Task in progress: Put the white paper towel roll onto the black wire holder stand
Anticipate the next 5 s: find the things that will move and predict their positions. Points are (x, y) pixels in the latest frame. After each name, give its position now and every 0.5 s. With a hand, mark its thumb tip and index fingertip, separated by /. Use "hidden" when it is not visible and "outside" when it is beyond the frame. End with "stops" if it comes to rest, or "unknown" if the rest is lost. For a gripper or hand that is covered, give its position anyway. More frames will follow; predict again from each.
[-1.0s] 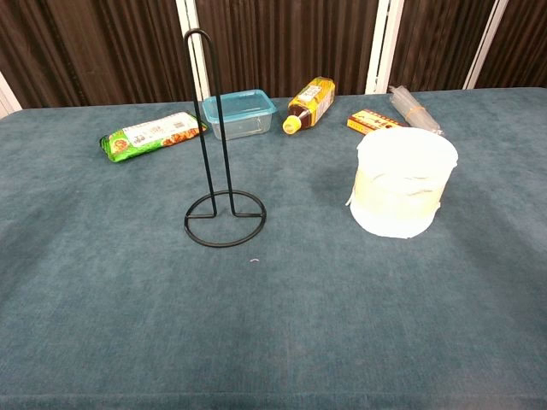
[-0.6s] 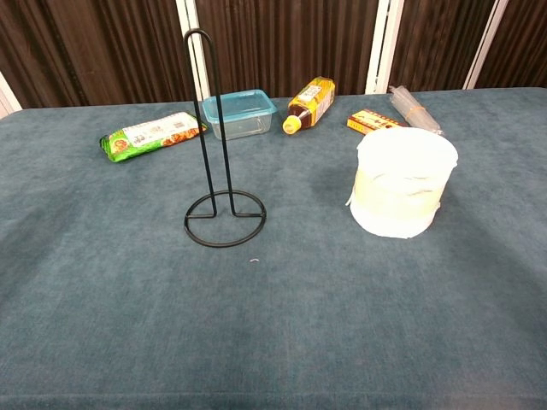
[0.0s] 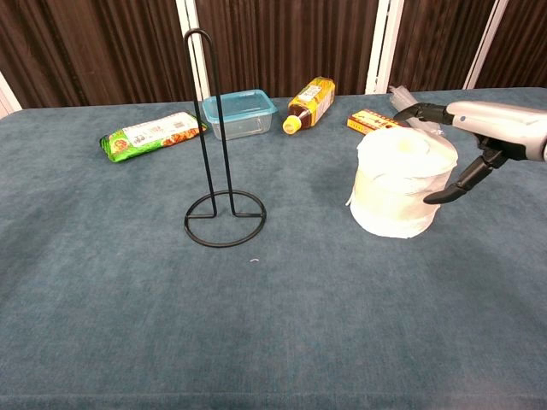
white paper towel roll: (402, 182) (391, 180) (390, 173) (342, 60) hidden (193, 0) (197, 0) (191, 21) (204, 86) (214, 190) (215, 185)
five-fingered robot hand: (425, 201)/(395, 118) (401, 202)/(376, 131) (397, 185)/(379, 122) (361, 57)/(338, 14) outside outside outside (179, 12)/(180, 0) (203, 31)/(198, 0) (230, 12)/(222, 0) outside

